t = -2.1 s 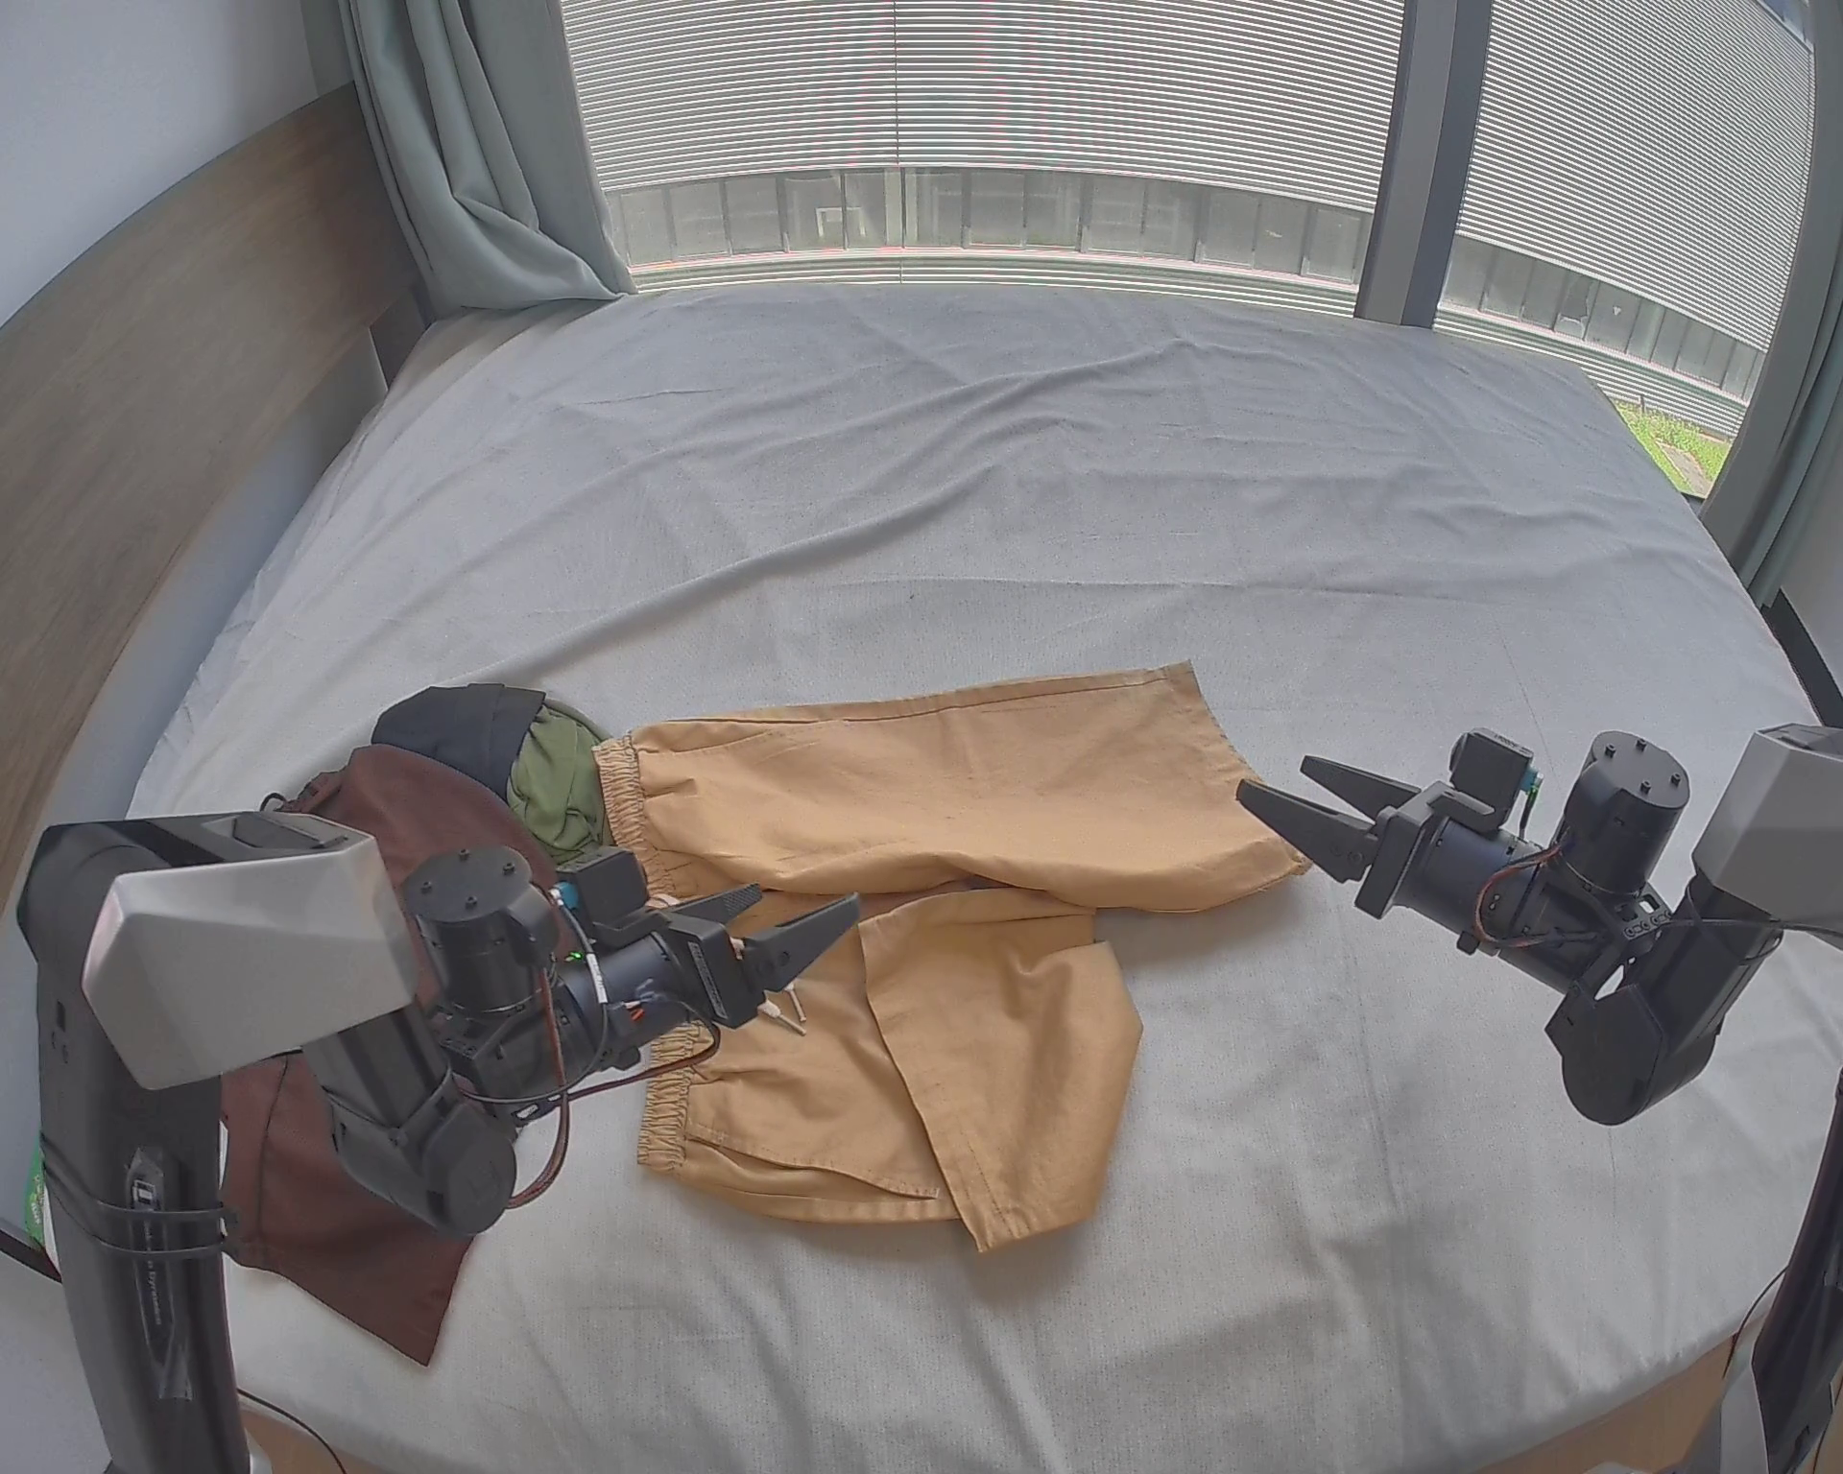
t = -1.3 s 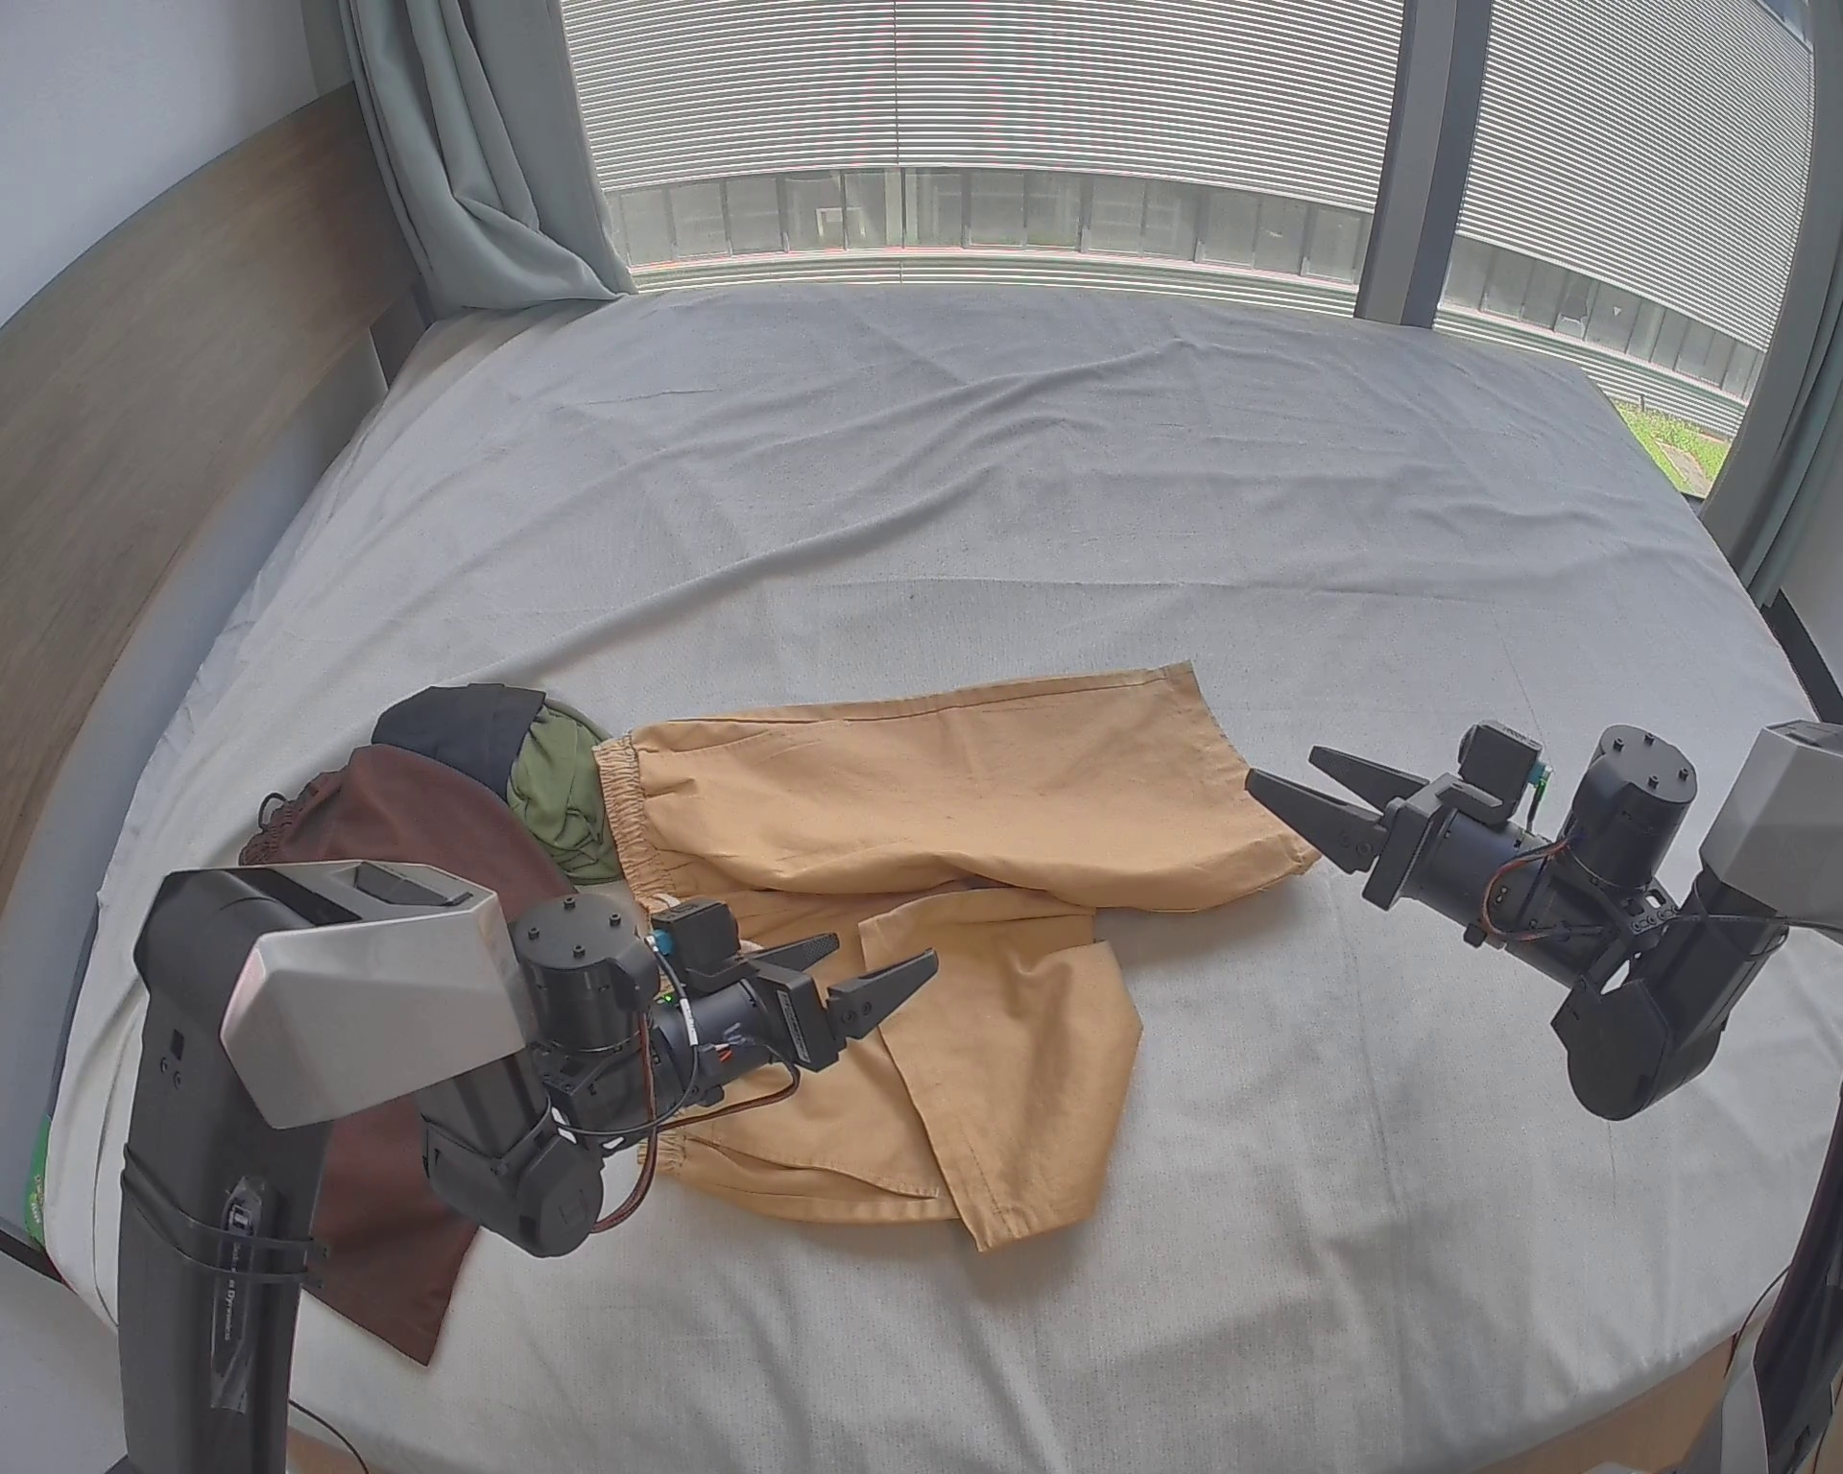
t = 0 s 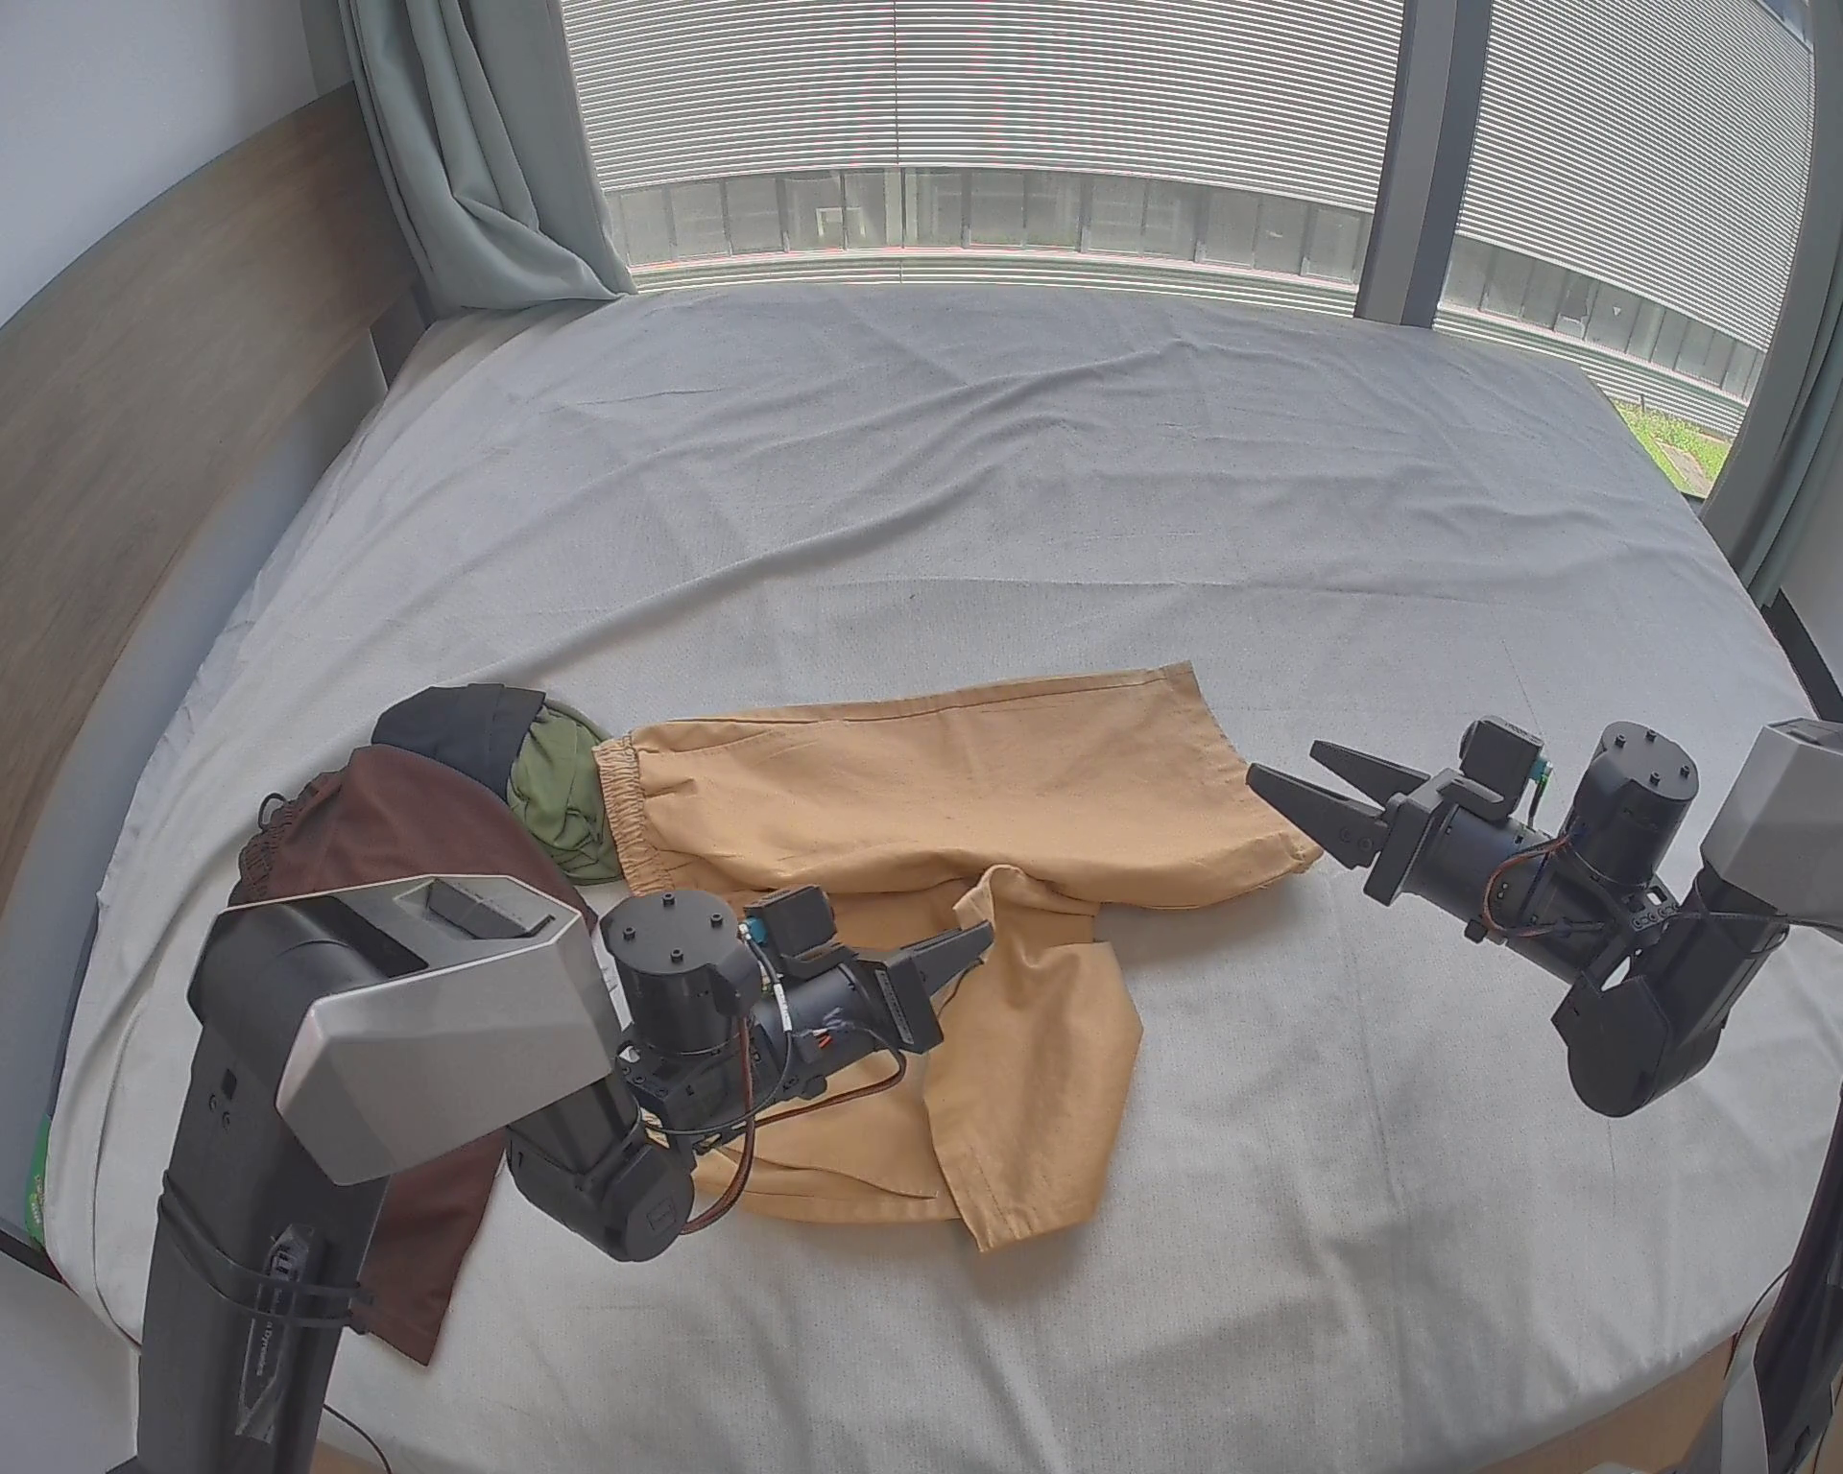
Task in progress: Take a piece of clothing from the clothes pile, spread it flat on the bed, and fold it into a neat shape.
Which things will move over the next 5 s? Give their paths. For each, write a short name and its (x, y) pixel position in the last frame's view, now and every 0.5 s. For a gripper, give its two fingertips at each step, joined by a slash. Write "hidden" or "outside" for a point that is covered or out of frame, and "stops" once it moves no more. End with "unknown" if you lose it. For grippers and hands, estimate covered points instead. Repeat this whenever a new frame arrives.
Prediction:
robot's left gripper: (984, 933)/(988, 933) (1090, 919)/(1094, 919) (1198, 931)/(1203, 931) (1258, 940)/(1269, 939) (1237, 938)/(1339, 930) (1136, 908)/(1242, 897) (883, 944)/(979, 949) (677, 974)/(758, 986) (620, 1012)/(696, 1030) (609, 1020)/(688, 1047) (616, 1038)/(695, 1066)
robot's right gripper: (1255, 768)/(1317, 745) (1253, 774)/(1315, 750) (1269, 756)/(1332, 735) (1271, 754)/(1332, 734) (1276, 752)/(1338, 733) (1276, 771)/(1337, 757) (1263, 812)/(1323, 801) (1243, 861)/(1304, 848) (1226, 890)/(1286, 874) (1223, 976)/(1286, 966) (1237, 1065)/(1301, 1059)

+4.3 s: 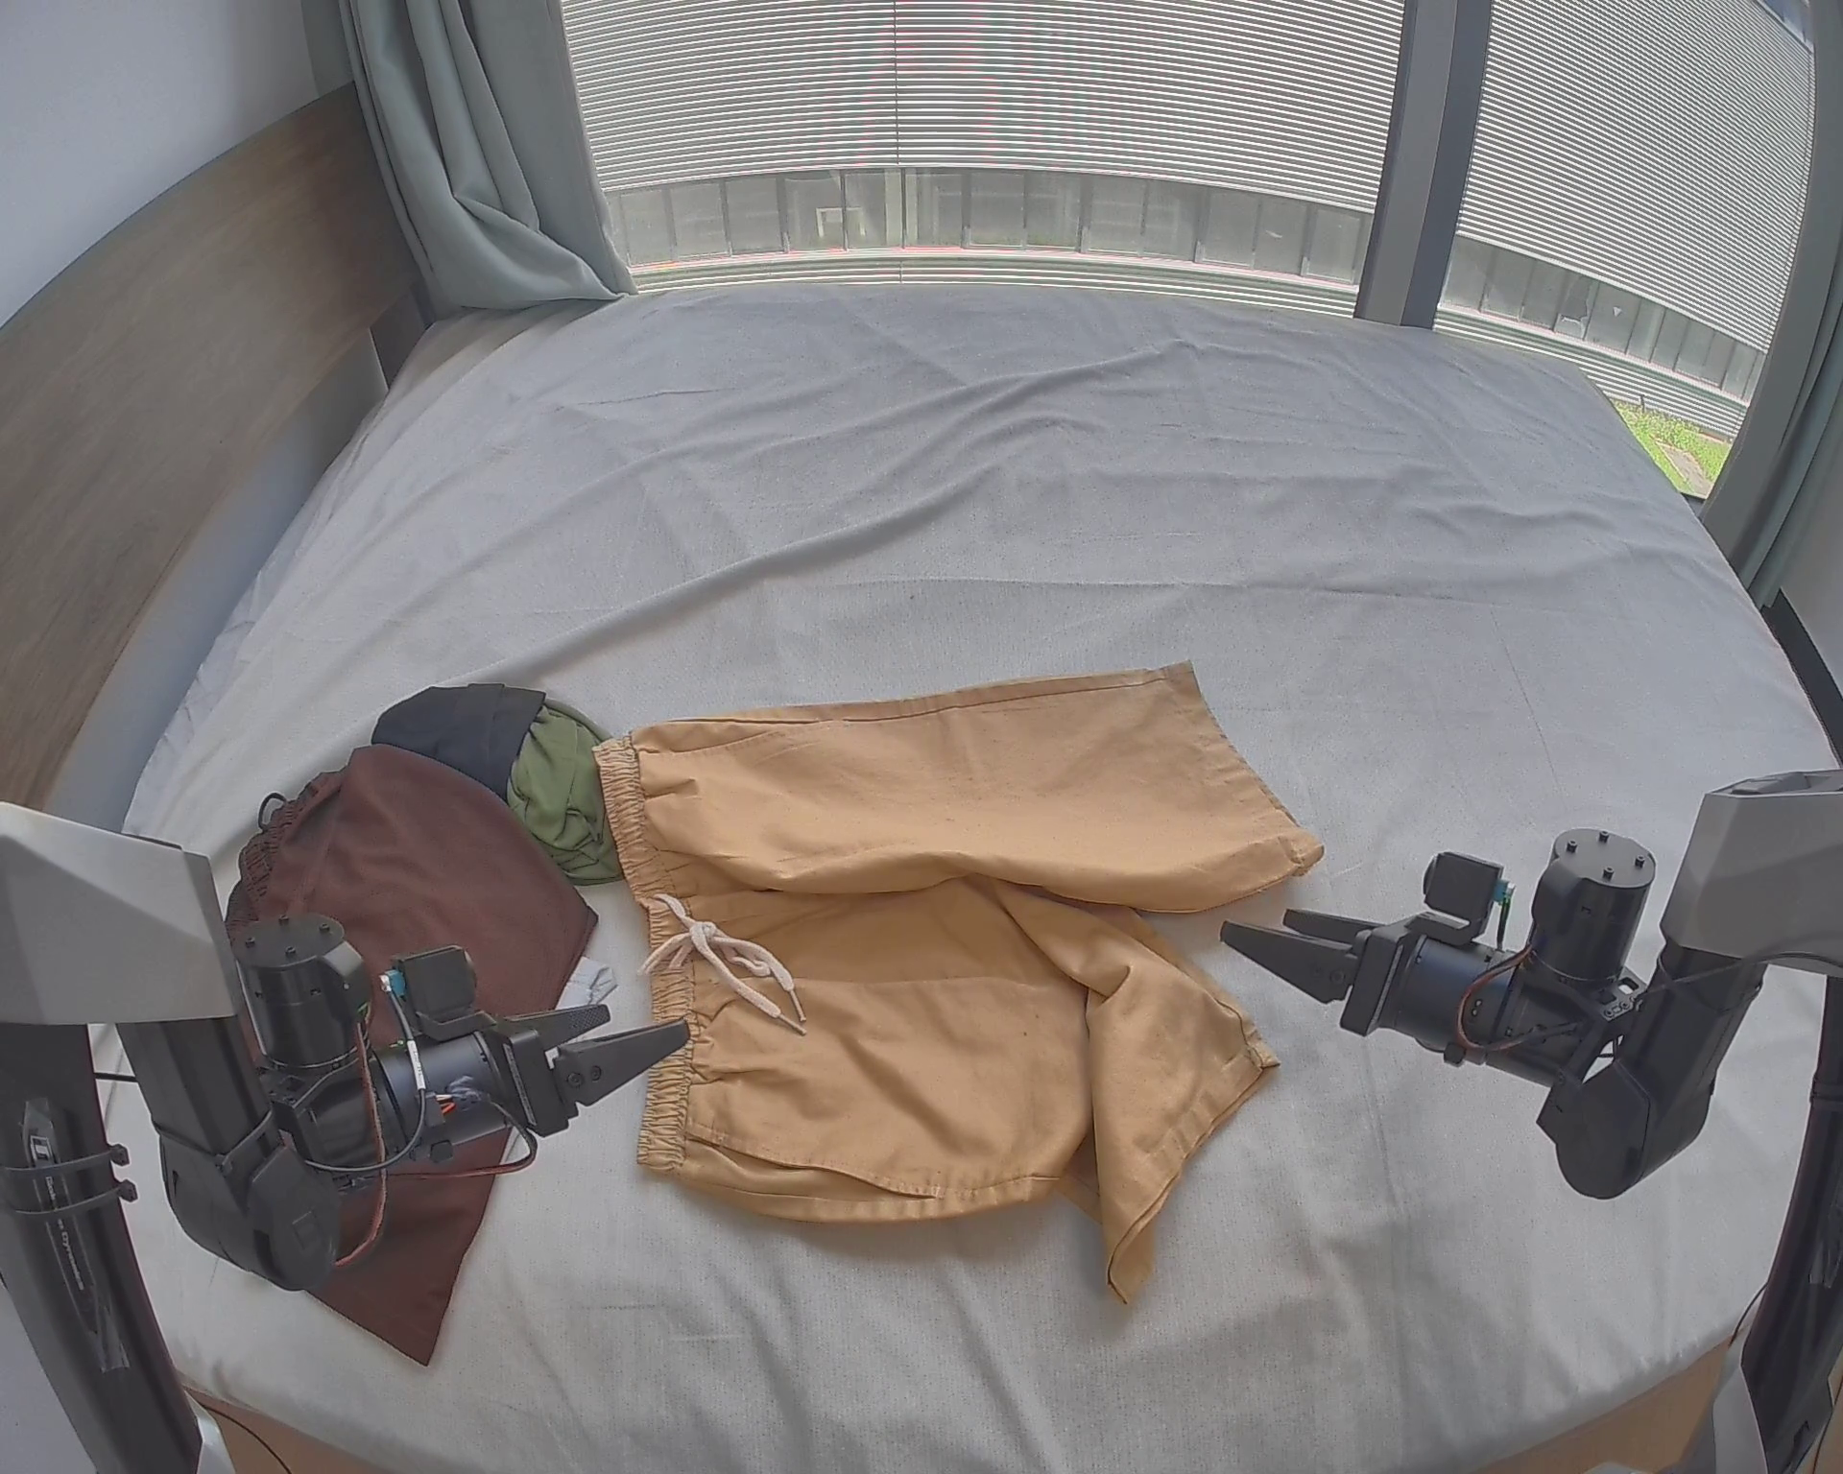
robot's left gripper: (607, 1015)/(684, 1034) (615, 1034)/(694, 1063) (617, 1040)/(696, 1069) (619, 1043)/(698, 1072) (626, 1052)/(705, 1081) (632, 1059)/(711, 1088) stops
robot's right gripper: (1227, 925)/(1289, 912) (1232, 1049)/(1296, 1043) (1216, 1073)/(1280, 1066) (1237, 1058)/(1242, 1058) (1300, 973)/(1303, 973) (1308, 898)/(1312, 898) (1294, 898)/(1312, 898) (1275, 990)/(1333, 977) (1270, 1119)/(1329, 1085) (1231, 1203)/(1291, 1163) (1203, 1224)/(1262, 1181)

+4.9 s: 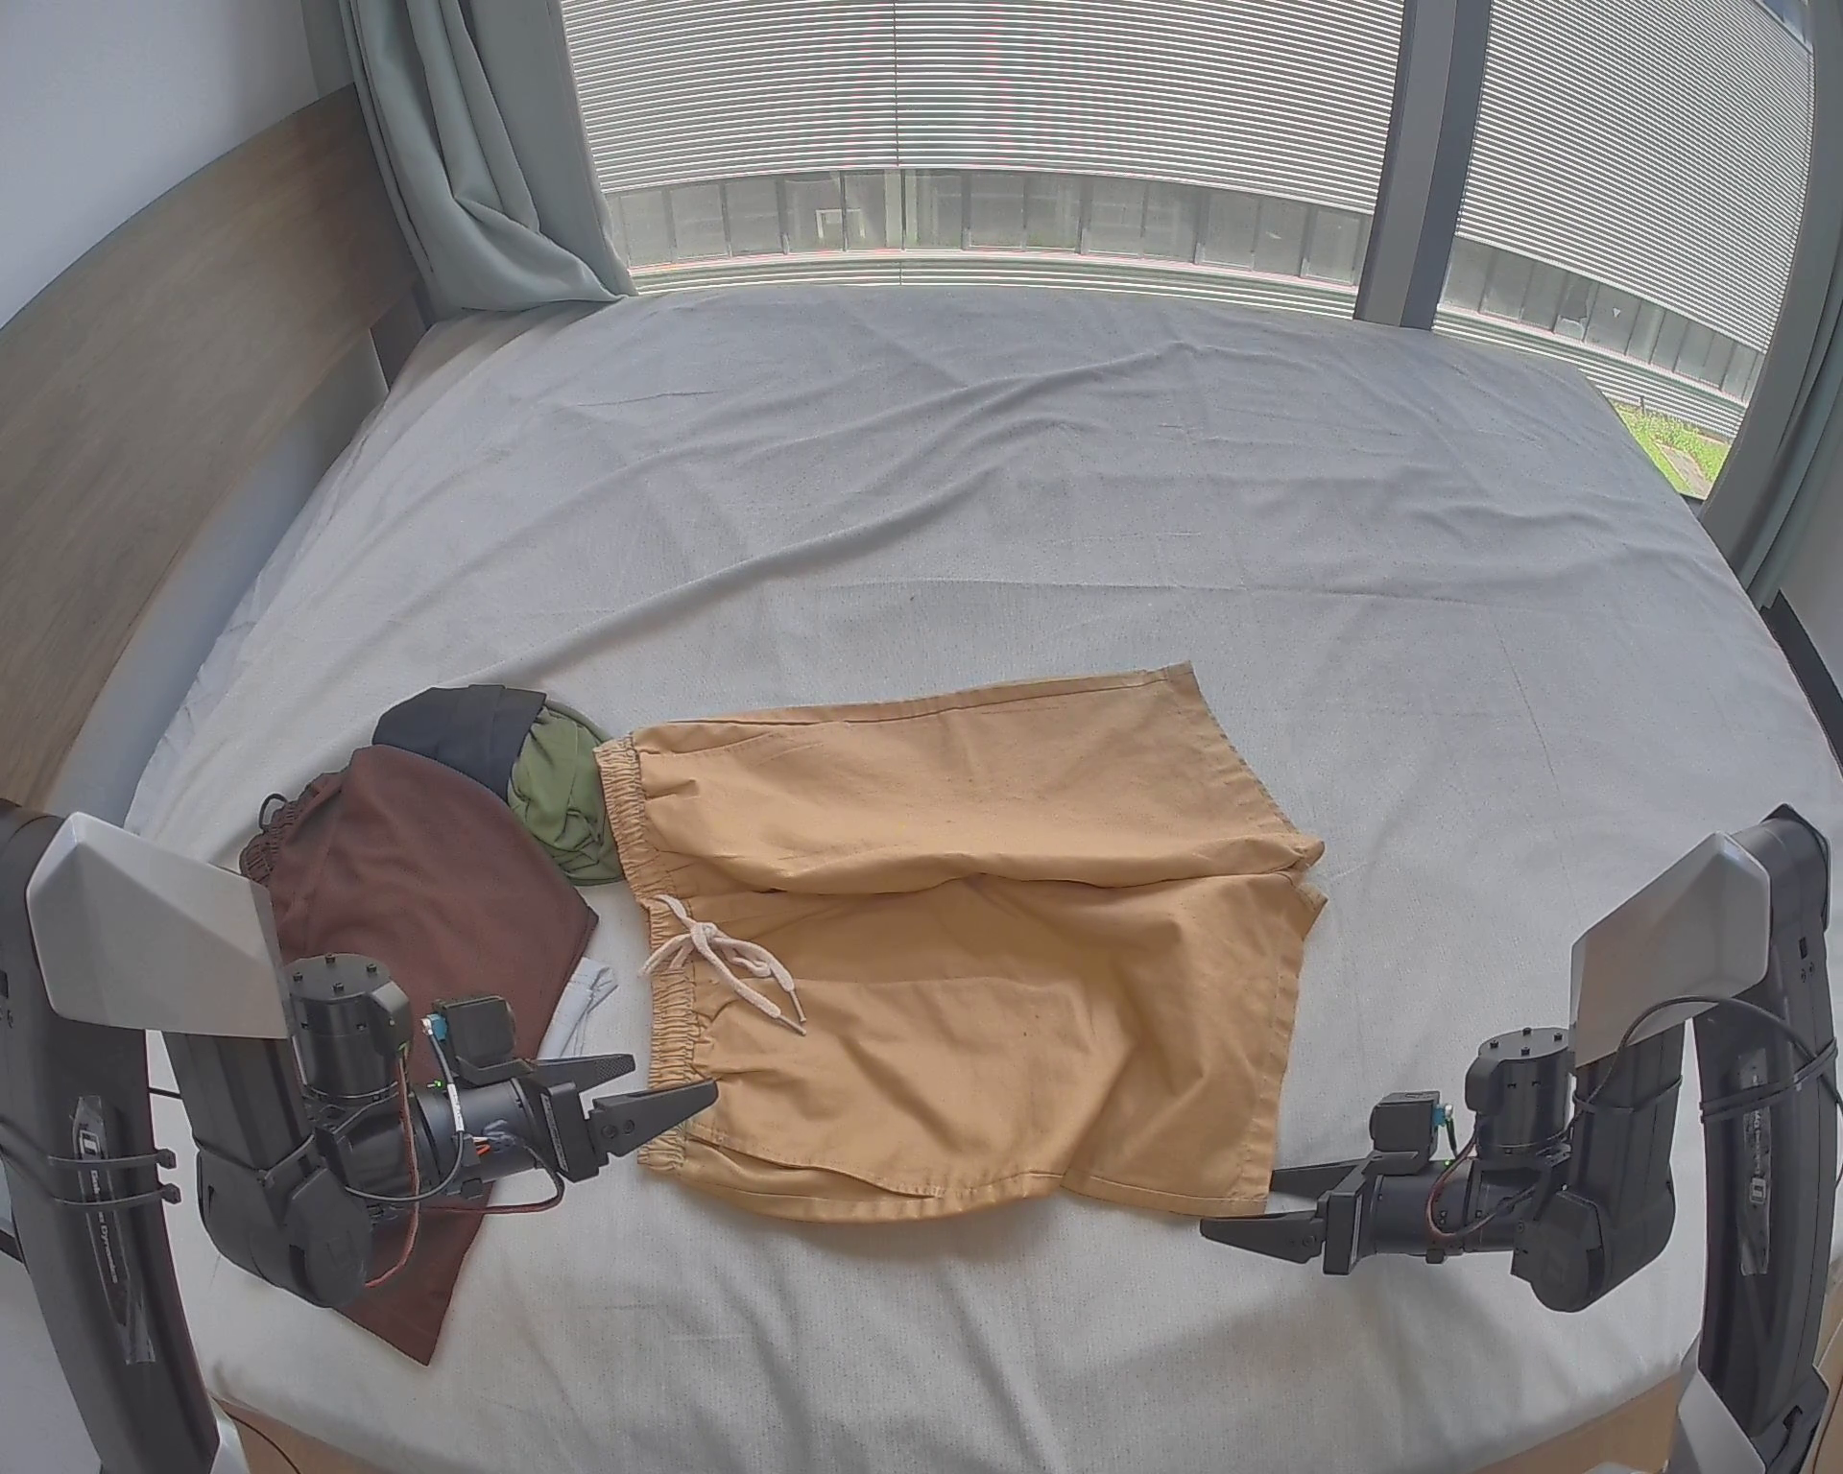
tan drawstring shorts: (971, 947) (971, 947) (971, 947) (971, 947) (971, 947) (971, 950) (975, 967) (980, 984) stops
robot's left gripper: (634, 1064)/(714, 1093) (634, 1065)/(713, 1093) (635, 1075)/(715, 1103) (640, 1121)/(720, 1153) (659, 1150)/(738, 1170) (700, 1160)/(705, 1161) (661, 1187)/(667, 1189) (646, 1215)/(652, 1217) (622, 1203)/(691, 1227) (621, 1195)/(693, 1218) (653, 1209)/(659, 1210)
robot's right gripper: (1205, 1227)/(1264, 1184) (1229, 1195)/(1236, 1190) (1234, 1189)/(1238, 1187) (1235, 1187)/(1238, 1185) (1234, 1186)/(1238, 1184) (1246, 1196)/(1249, 1193) (1300, 1206)/(1304, 1204) (1314, 1243)/(1318, 1240) (1281, 1265)/(1339, 1218) (1277, 1266)/(1338, 1210) (1272, 1257)/(1332, 1202)

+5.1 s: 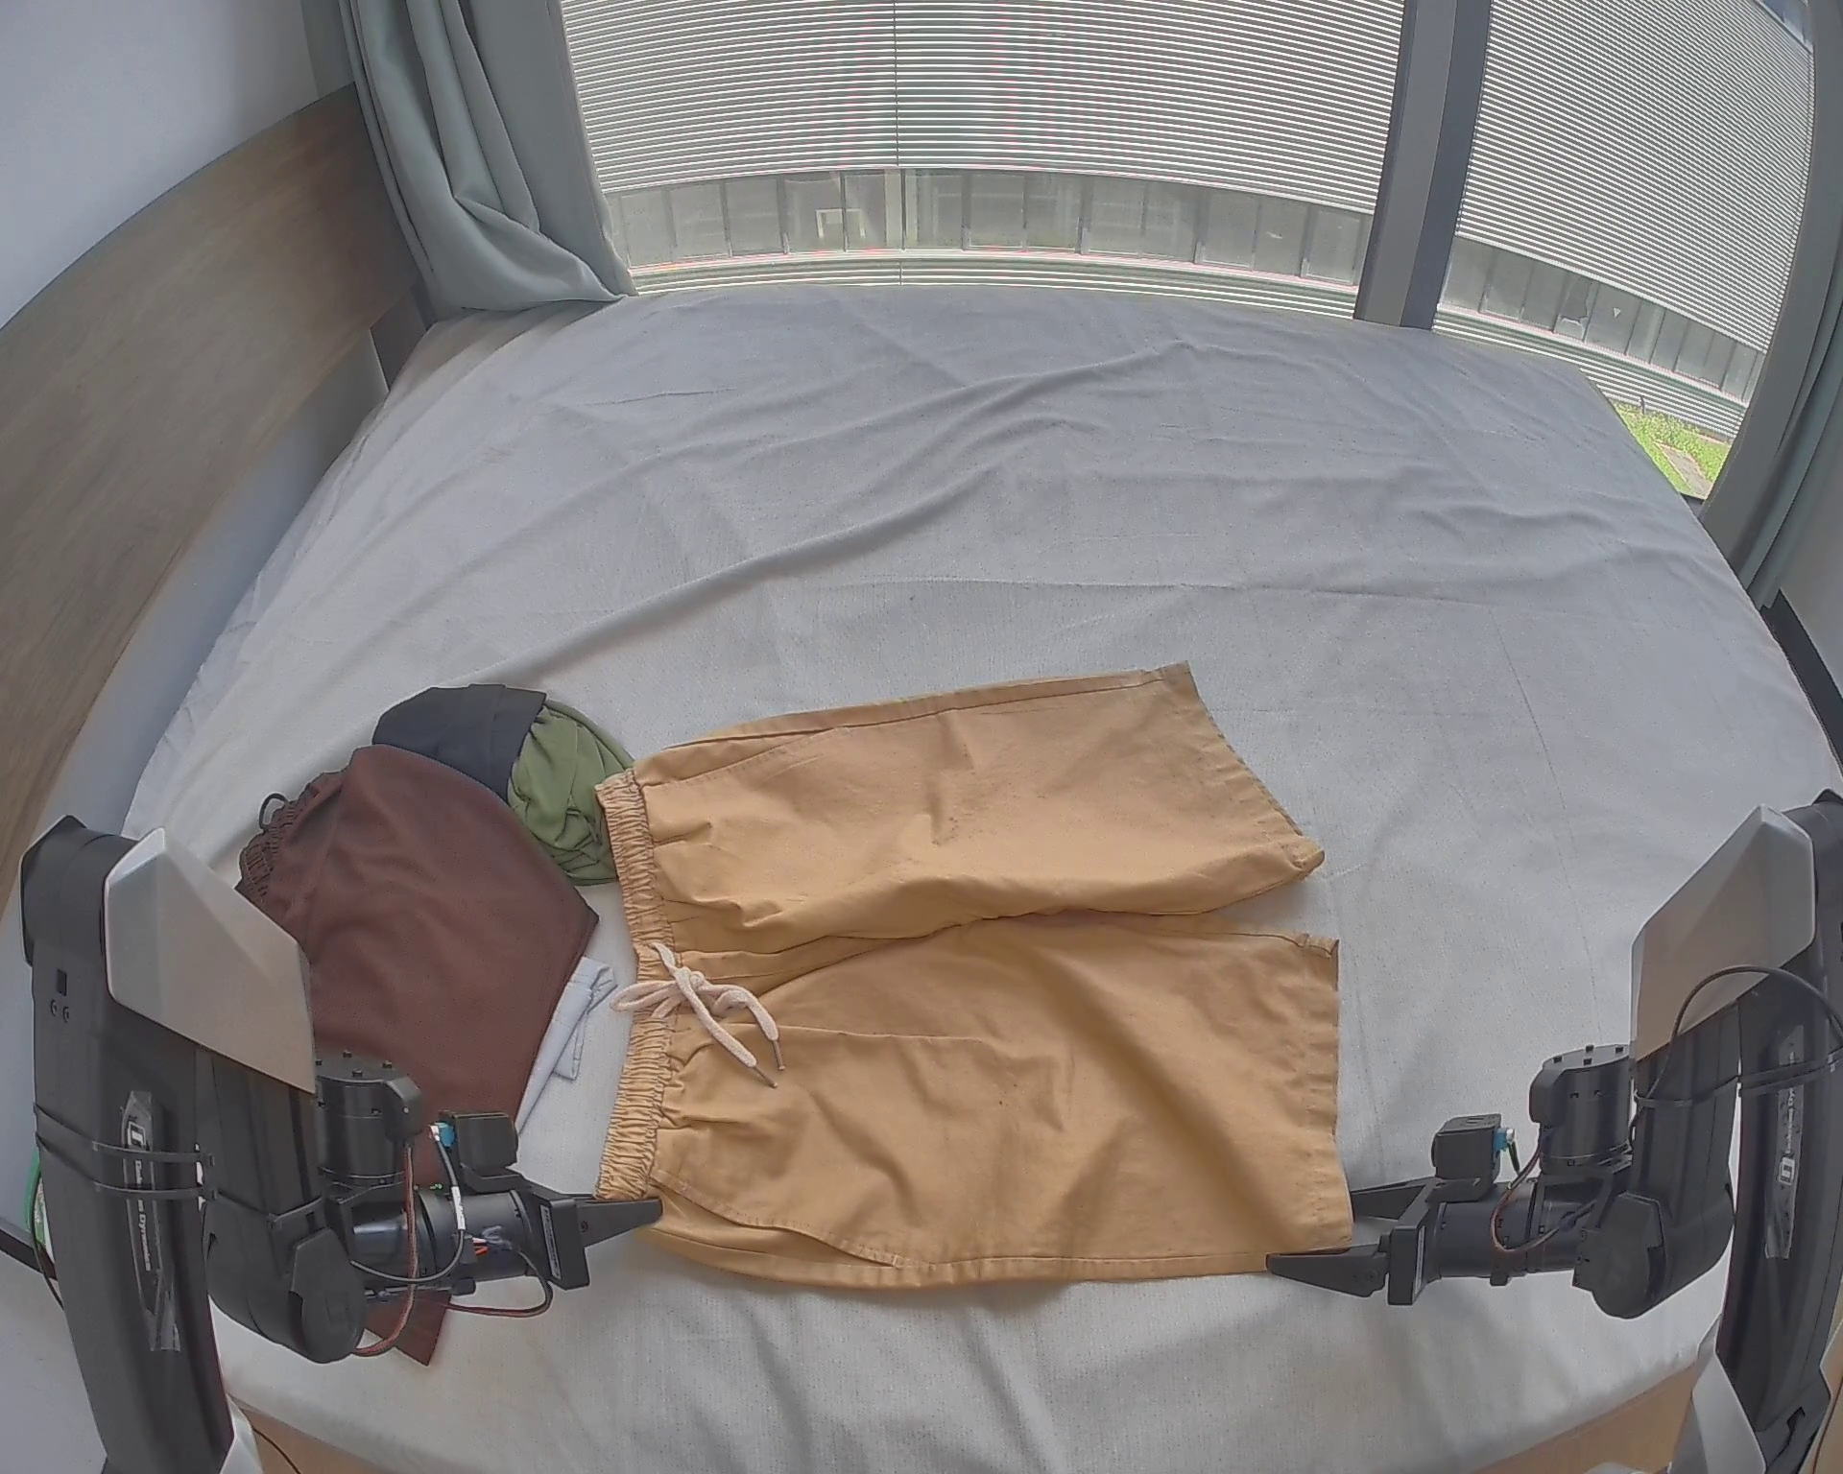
tan drawstring shorts: (982, 990) (982, 990) (985, 999) (982, 1022) (982, 1013) (982, 1001) (987, 987) (994, 979) (988, 967) (983, 951) (980, 929)
robot's left gripper: (653, 1209)/(659, 1211) (656, 1209)/(661, 1211) (657, 1227)/(663, 1229) (631, 1261)/(636, 1263) (652, 1224)/(656, 1227) (662, 1181)/(666, 1184) (662, 1134)/(666, 1137) (652, 1089)/(656, 1091) (639, 1050)/(643, 1051) (623, 1006)/(627, 1006) (609, 972)/(614, 971)
robot's right gripper: (1271, 1257)/(1332, 1201) (1302, 1239)/(1308, 1233) (1310, 1252)/(1314, 1249) (1316, 1276)/(1320, 1272) (1316, 1227)/(1319, 1224) (1320, 1160)/(1322, 1156) (1338, 1130)/(1341, 1126) (1341, 1142)/(1344, 1138) (1356, 1114)/(1358, 1109) (1371, 1091)/(1374, 1085) (1393, 1066)/(1395, 1060)

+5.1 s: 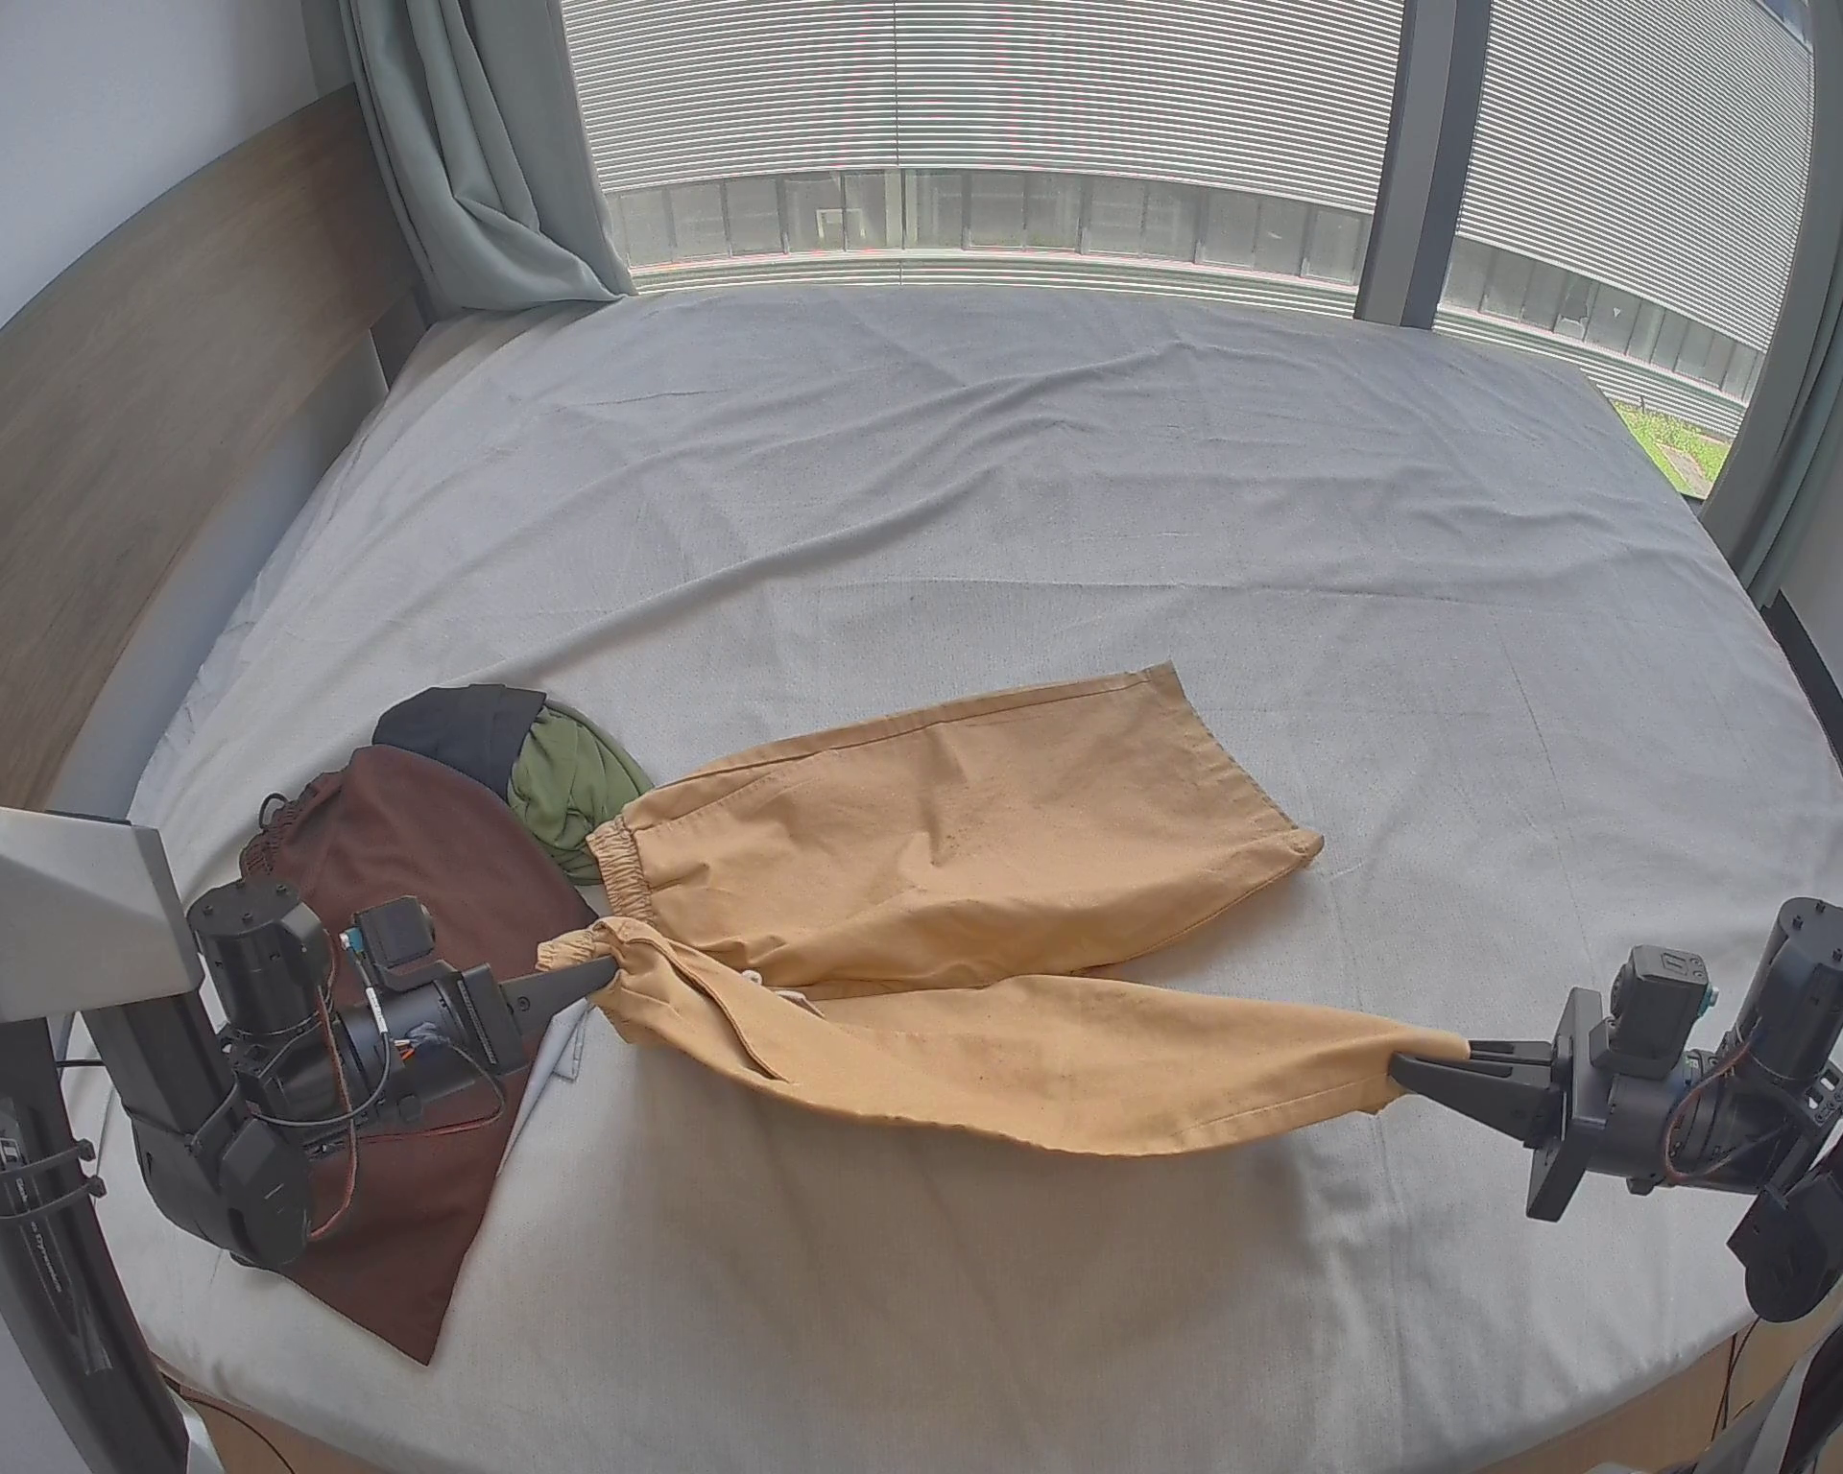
tan drawstring shorts: (979, 924) (973, 904) (979, 886) (984, 869) (988, 855) (988, 846) (988, 838) (984, 836) (980, 835) (956, 849) (950, 852)
robot's left gripper: (610, 970)/(614, 969) (608, 957)/(612, 956) (607, 944)/(612, 942) (604, 908)/(609, 907) (597, 869)/(602, 867) (604, 847)/(609, 843) (617, 860)/(622, 856) (619, 847)/(624, 843) (622, 842)/(627, 839) (573, 840)/(640, 790) (575, 831)/(643, 780)
robot's right gripper: (1395, 1060)/(1397, 1054) (1402, 1000)/(1403, 994) (1365, 857)/(1366, 853) (1343, 713)/(1344, 712) (1306, 670)/(1308, 670) (1272, 655)/(1274, 656) (1241, 634)/(1243, 634) (1219, 616)/(1221, 617) (1216, 619)/(1219, 619) (1188, 614)/(1229, 623) (1172, 675)/(1218, 680)

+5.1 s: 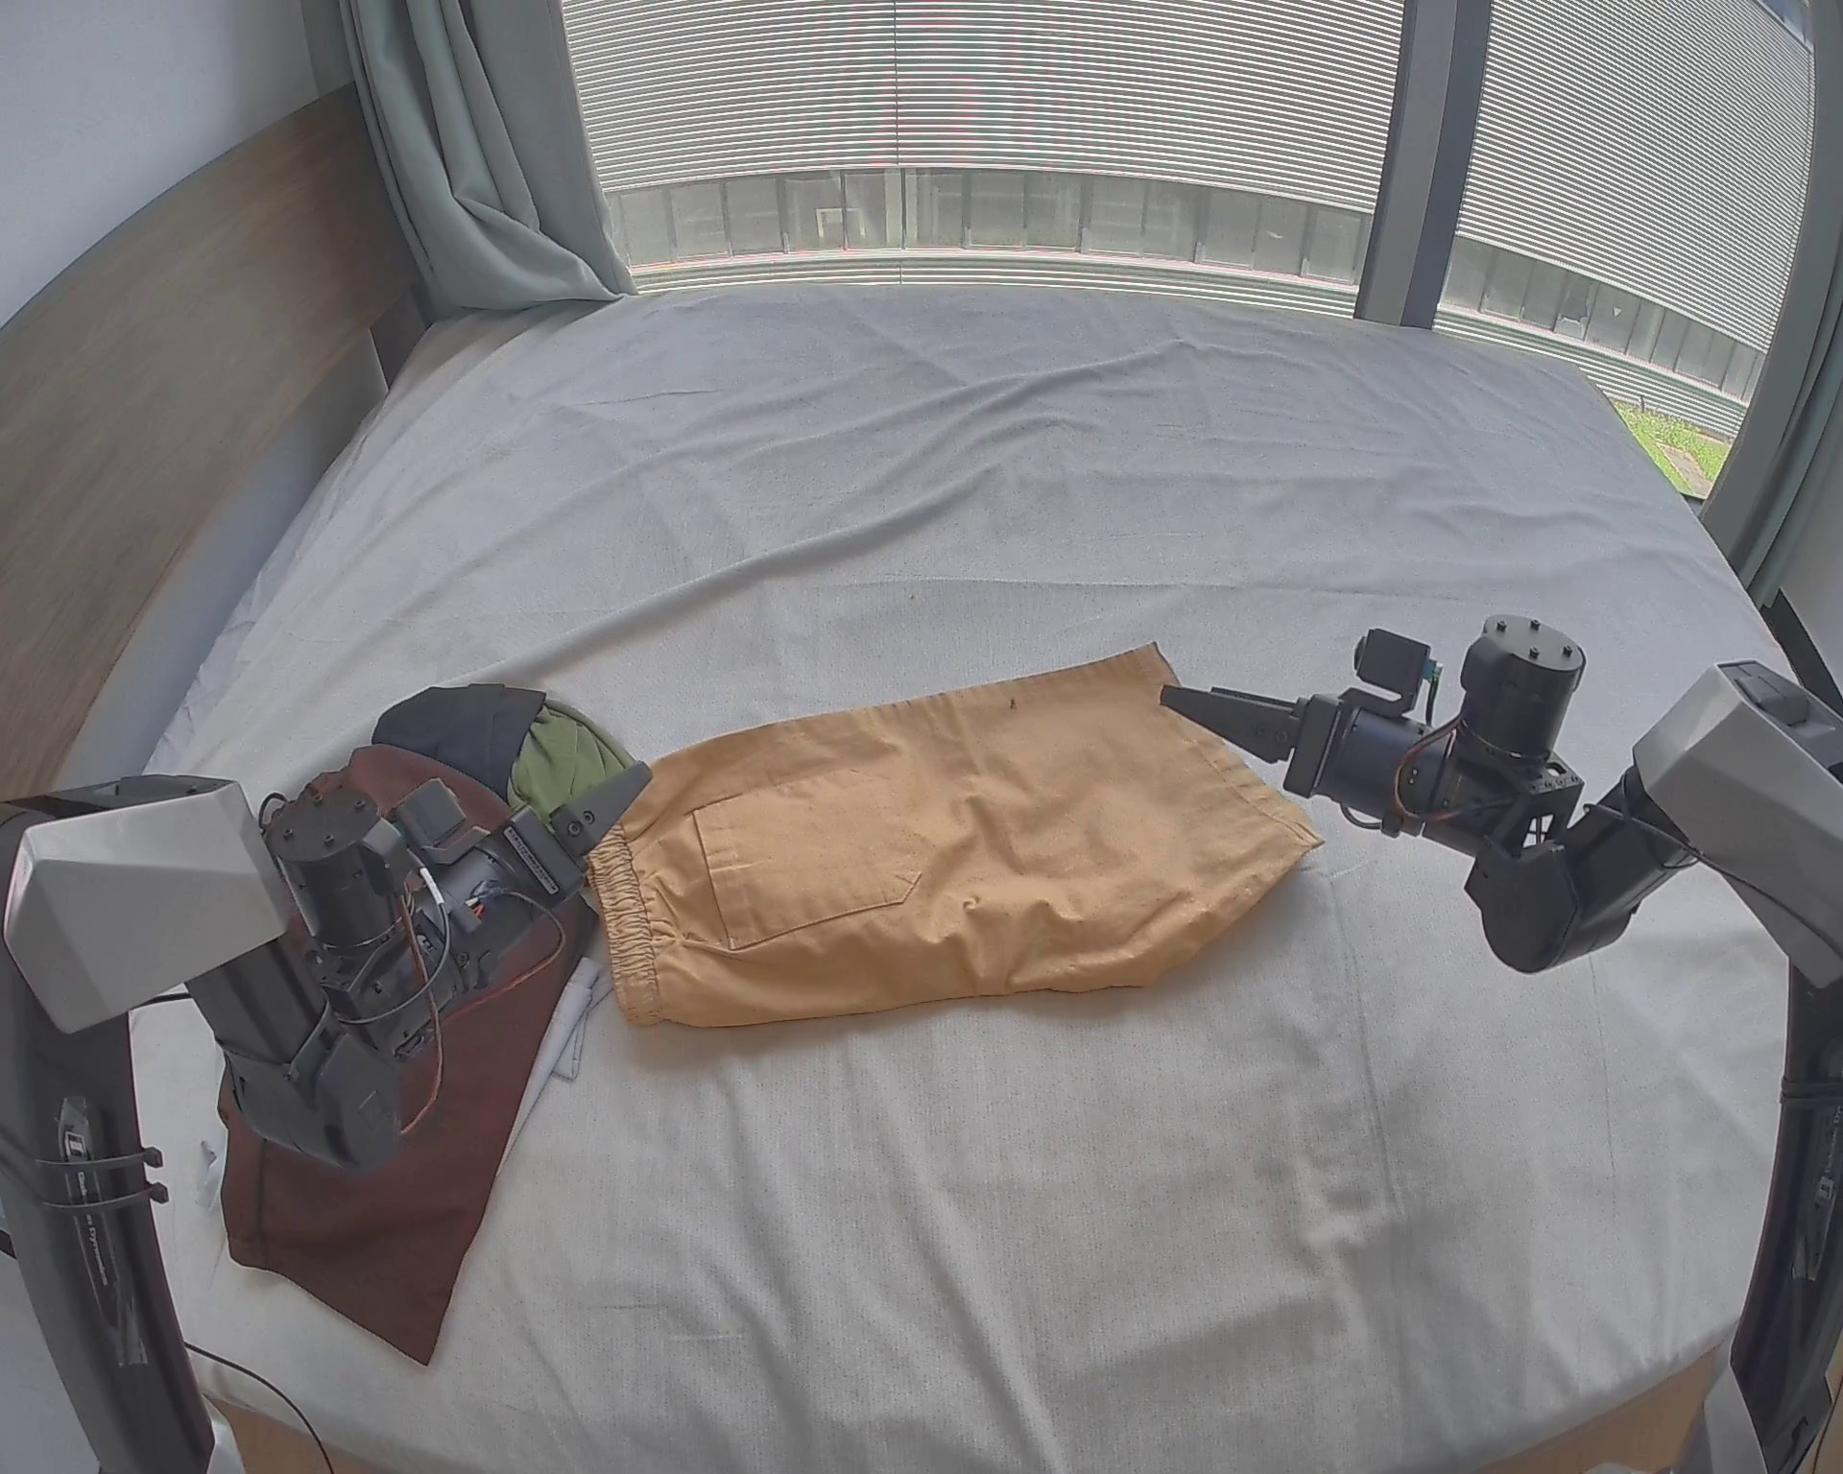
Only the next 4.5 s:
robot's left gripper: (578, 829)/(648, 778) (589, 823)/(666, 780) (586, 835)/(673, 814) (586, 861)/(687, 878) (585, 870)/(689, 897) stops
robot's right gripper: (1169, 691)/(1216, 692) (1173, 813)/(1221, 792) (1143, 884)/(1198, 862) (1122, 906)/(1181, 886) (1093, 921)/(1158, 916) (1085, 971)/(1151, 968) (1074, 999)/(1141, 997) (1064, 1006)/(1129, 1008) (1040, 961)/(1108, 974) (1001, 930)/(1069, 948)

